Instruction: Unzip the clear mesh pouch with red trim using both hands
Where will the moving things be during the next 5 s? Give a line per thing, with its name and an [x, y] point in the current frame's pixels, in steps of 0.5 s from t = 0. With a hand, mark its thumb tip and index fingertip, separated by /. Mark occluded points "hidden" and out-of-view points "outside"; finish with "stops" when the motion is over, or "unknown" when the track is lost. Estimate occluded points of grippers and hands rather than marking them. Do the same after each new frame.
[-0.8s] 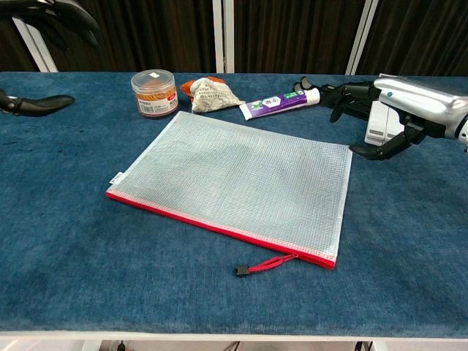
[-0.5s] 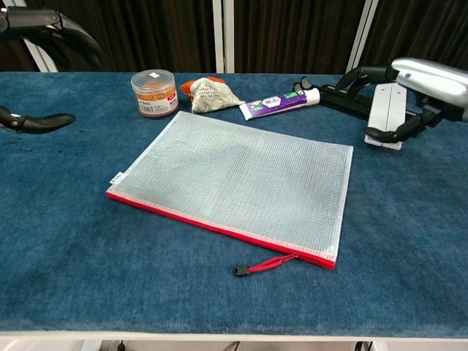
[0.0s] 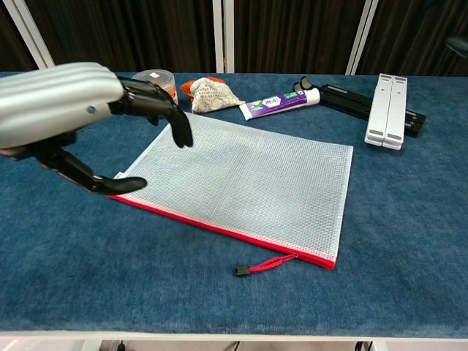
clear mesh pouch with red trim: [243, 181] [243, 181] [243, 181] [243, 181] [243, 181] [243, 181] [242, 179] [237, 169] [228, 160] [225, 156] [224, 153]
left robot hand: [146, 183]/[190, 146] [211, 231]/[242, 207] [257, 263]/[276, 247] [266, 270]/[277, 255] [260, 274]/[267, 260] [255, 271]/[259, 262] [256, 244]/[259, 244] [264, 177]/[266, 190] [265, 127]/[268, 144] [252, 103]/[254, 122] [243, 87]/[245, 107]
right robot hand: [447, 42]/[453, 4] [455, 52]/[450, 13] [459, 59]/[443, 22] [457, 61]/[436, 29] [456, 65]/[434, 35] [455, 67]/[432, 40] [448, 79]/[423, 58] [410, 130]/[382, 106] [350, 159]/[326, 133] [321, 151]/[304, 129] [303, 139]/[297, 121]

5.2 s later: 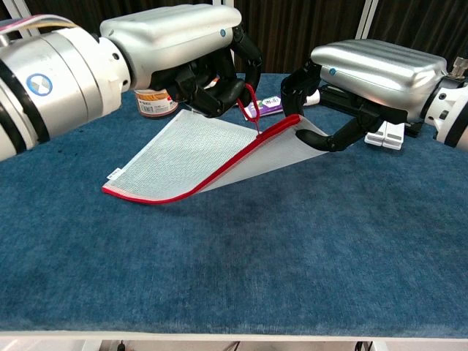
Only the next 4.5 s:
clear mesh pouch with red trim: [223, 152] [225, 144] [233, 128] [245, 111] [257, 98] [277, 80] [282, 81] [263, 116] [248, 158] [260, 184]
left robot hand: [242, 83]/[244, 103] [221, 86]/[225, 105] [202, 93]/[208, 110] [191, 103]/[198, 119] [185, 115]/[191, 130] [154, 129]/[159, 143] [105, 137]/[108, 149] [70, 141]/[81, 135] outside outside
right robot hand: [296, 133]/[294, 118] [282, 117]/[288, 105] [274, 88]/[284, 78] [274, 58]/[285, 48] [282, 30]/[292, 19] [311, 5]/[319, 3] [328, 4]/[336, 0] [303, 60]/[312, 51] [319, 168]/[292, 126] [378, 203]/[317, 123]

